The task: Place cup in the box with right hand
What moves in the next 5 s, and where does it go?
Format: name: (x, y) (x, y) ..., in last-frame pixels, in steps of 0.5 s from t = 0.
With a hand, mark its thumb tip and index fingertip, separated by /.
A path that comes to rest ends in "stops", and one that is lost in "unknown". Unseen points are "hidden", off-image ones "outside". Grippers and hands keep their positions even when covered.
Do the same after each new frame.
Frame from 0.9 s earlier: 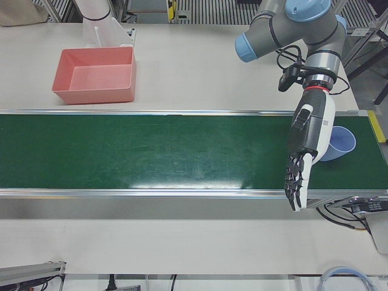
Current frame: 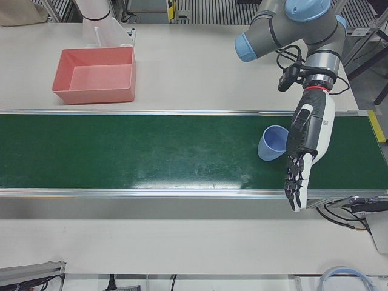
blue plastic cup: (274, 143) (245, 143) (213, 143) (181, 142) (149, 142) (118, 142) (88, 142) (60, 142) (35, 142) (15, 141) hidden

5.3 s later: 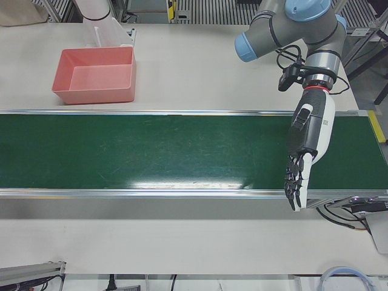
blue plastic cup: hidden hidden hidden hidden hidden hidden hidden hidden (61, 48) (71, 56) (80, 76)
left robot hand: outside outside outside outside outside outside outside outside (63, 37)/(77, 64) (68, 34)/(75, 65) (45, 23)/(48, 58)

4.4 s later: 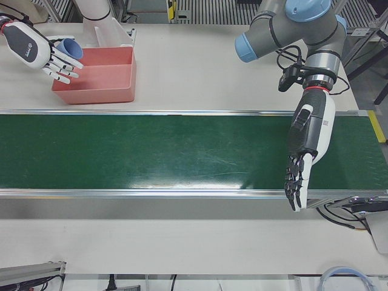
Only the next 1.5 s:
blue plastic cup: (69, 50) (78, 70) (85, 87) (85, 89)
left robot hand: (75, 38)/(83, 67) (51, 26)/(56, 60) (31, 16)/(32, 53) outside

